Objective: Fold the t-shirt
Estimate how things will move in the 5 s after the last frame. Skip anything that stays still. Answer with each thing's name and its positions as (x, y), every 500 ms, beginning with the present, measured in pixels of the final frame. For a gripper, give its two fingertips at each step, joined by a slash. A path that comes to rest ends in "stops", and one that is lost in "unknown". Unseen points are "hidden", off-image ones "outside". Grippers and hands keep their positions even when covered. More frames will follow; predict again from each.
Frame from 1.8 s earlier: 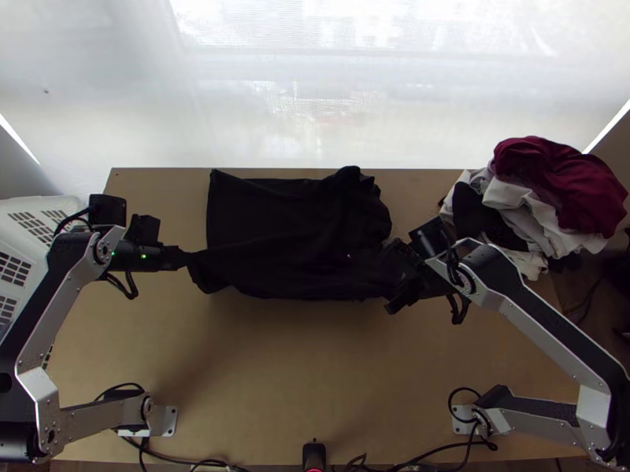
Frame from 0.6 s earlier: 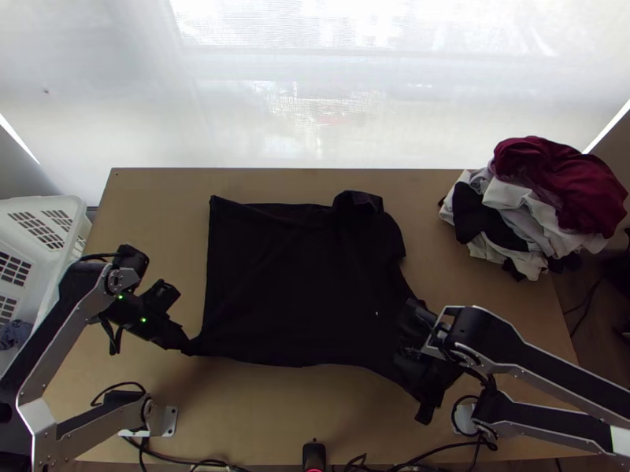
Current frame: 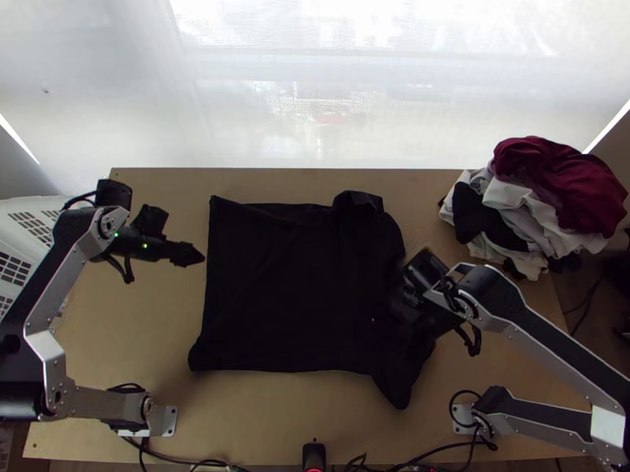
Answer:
black t-shirt: (311, 292) (311, 292) (311, 292) (311, 292) (311, 291) (312, 288) (310, 274) (306, 260) (305, 264) (306, 274) (307, 286)
robot's left gripper: (182, 256)/(205, 261) (196, 204)/(218, 204) (207, 205)/(221, 205) (216, 207)/(216, 207) (216, 204)/(216, 204) (214, 198)/(214, 198) (206, 180)/(206, 180) (198, 167)/(198, 167) (200, 176)/(200, 176) (196, 200)/(196, 200) (194, 228)/(194, 228)
robot's right gripper: (385, 360)/(405, 330) (359, 291)/(385, 269) (351, 232)/(379, 216) (347, 207)/(374, 195) (360, 203)/(378, 195) (375, 171)/(375, 171) (385, 148)/(386, 148) (397, 136)/(397, 136) (398, 158)/(398, 158) (404, 187)/(404, 187) (408, 228)/(408, 228)

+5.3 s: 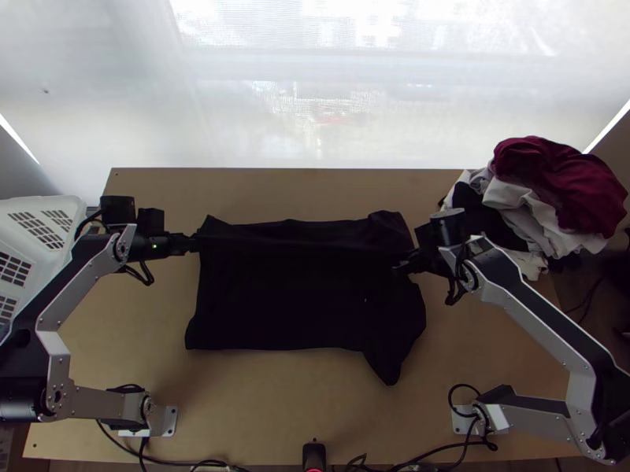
black t-shirt: (307, 288) (307, 288) (307, 288) (307, 288) (307, 288) (307, 288) (307, 287) (306, 283) (304, 274) (302, 265) (302, 255)
robot's left gripper: (196, 244)/(196, 244) (192, 269)/(211, 269) (177, 315)/(200, 320) (185, 334)/(204, 341) (199, 336)/(199, 336) (199, 332)/(199, 332) (199, 330)/(199, 330) (193, 316)/(193, 316) (190, 297)/(190, 297) (188, 264)/(188, 264) (189, 236)/(189, 236)
robot's right gripper: (409, 250)/(409, 250) (393, 282)/(423, 268) (402, 287)/(435, 272) (400, 309)/(431, 290) (394, 356)/(415, 326) (393, 394)/(405, 359) (380, 370)/(383, 361) (382, 334)/(382, 334) (388, 288)/(388, 288) (390, 240)/(391, 240) (386, 210)/(386, 210)

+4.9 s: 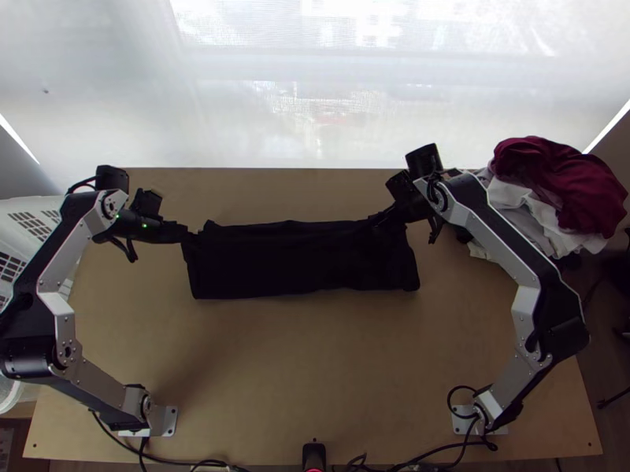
black t-shirt: (301, 257) (303, 252) (306, 252) (306, 252) (306, 253) (306, 253) (306, 252) (307, 252) (309, 246) (315, 243) (329, 242)
robot's left gripper: (189, 241)/(189, 241) (192, 227)/(192, 227) (202, 226)/(202, 226) (192, 229)/(213, 226) (186, 244)/(210, 241) (190, 254)/(214, 252) (201, 258)/(223, 257) (216, 252)/(217, 252) (225, 223)/(226, 223) (238, 210)/(239, 210) (267, 208)/(268, 208)
robot's right gripper: (386, 215)/(386, 215) (385, 203)/(385, 203) (382, 206)/(382, 206) (371, 215)/(397, 203) (350, 219)/(377, 201) (325, 245)/(349, 224) (323, 255)/(346, 234) (325, 259)/(347, 239) (327, 262)/(349, 243) (328, 247)/(352, 228) (361, 227)/(390, 206)

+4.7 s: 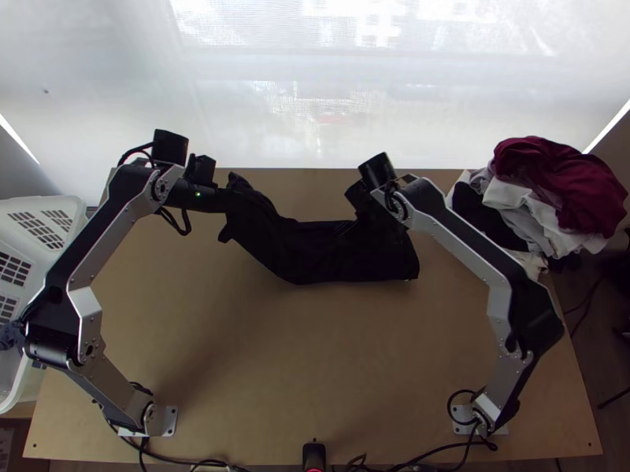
black t-shirt: (319, 242) (336, 243) (348, 243) (358, 242) stops
robot's left gripper: (247, 209)/(248, 209) (285, 205)/(286, 205) (341, 212)/(342, 212) (375, 224)/(376, 224) (380, 236)/(396, 242) (329, 216)/(354, 222) (302, 246)/(326, 254) (297, 258)/(320, 268) (297, 243)/(322, 254) (287, 224)/(313, 234) (280, 223)/(307, 233)
robot's right gripper: (335, 236)/(361, 216) (379, 231)/(410, 211) (405, 237)/(439, 220) (418, 244)/(453, 229) (420, 252)/(455, 238) (385, 245)/(416, 227) (354, 250)/(380, 233) (360, 262)/(386, 248) (360, 258)/(385, 236) (355, 283)/(372, 252) (352, 279)/(365, 248)

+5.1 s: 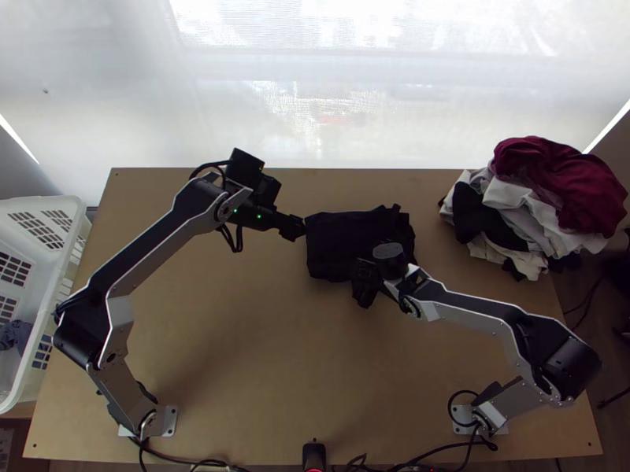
black t-shirt: (360, 245) (357, 237) (361, 236) (396, 200) (472, 147) (602, 113) (596, 129) (585, 145) (566, 155) (564, 159) (568, 154)
off-white garment: (547, 209) (547, 209) (547, 209) (547, 209) (547, 209) (547, 209) (547, 209) (547, 210) (544, 213) (547, 210) (556, 200)
robot's left gripper: (280, 223)/(306, 234) (279, 224)/(306, 235) (276, 224)/(303, 236) (267, 221)/(295, 233) (245, 229)/(273, 241) (236, 237)/(265, 248) (231, 242)/(259, 253) (218, 242)/(247, 251) (215, 244)/(244, 253) (216, 246)/(245, 255) (216, 249)/(245, 259)
robot's right gripper: (350, 277)/(364, 246) (346, 265)/(357, 239) (350, 246)/(352, 241) (374, 190)/(378, 186) (480, 132)/(487, 129) outside outside (587, 128)/(594, 127) (547, 152)/(554, 151) (529, 165)/(573, 160) (547, 114)/(601, 112)

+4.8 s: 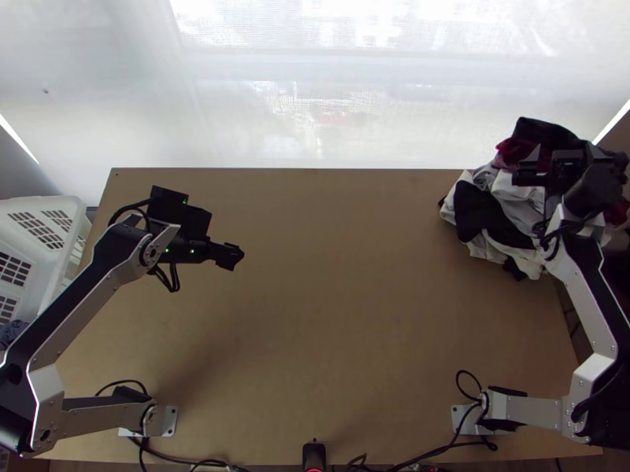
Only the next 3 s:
off-white garment: (553, 204) (561, 195) (567, 189) stops
robot's left gripper: (215, 249)/(244, 258) (216, 252)/(244, 262) (213, 247)/(242, 256) (194, 248)/(227, 257) (158, 265)/(194, 272) (129, 285)/(168, 289) (140, 303)/(176, 304)
robot's right gripper: (536, 142)/(586, 139) (534, 116)/(585, 116) (507, 136)/(557, 138) (462, 172)/(510, 169) (432, 226)/(474, 221) (445, 273)/(487, 265) (430, 297)/(470, 284)

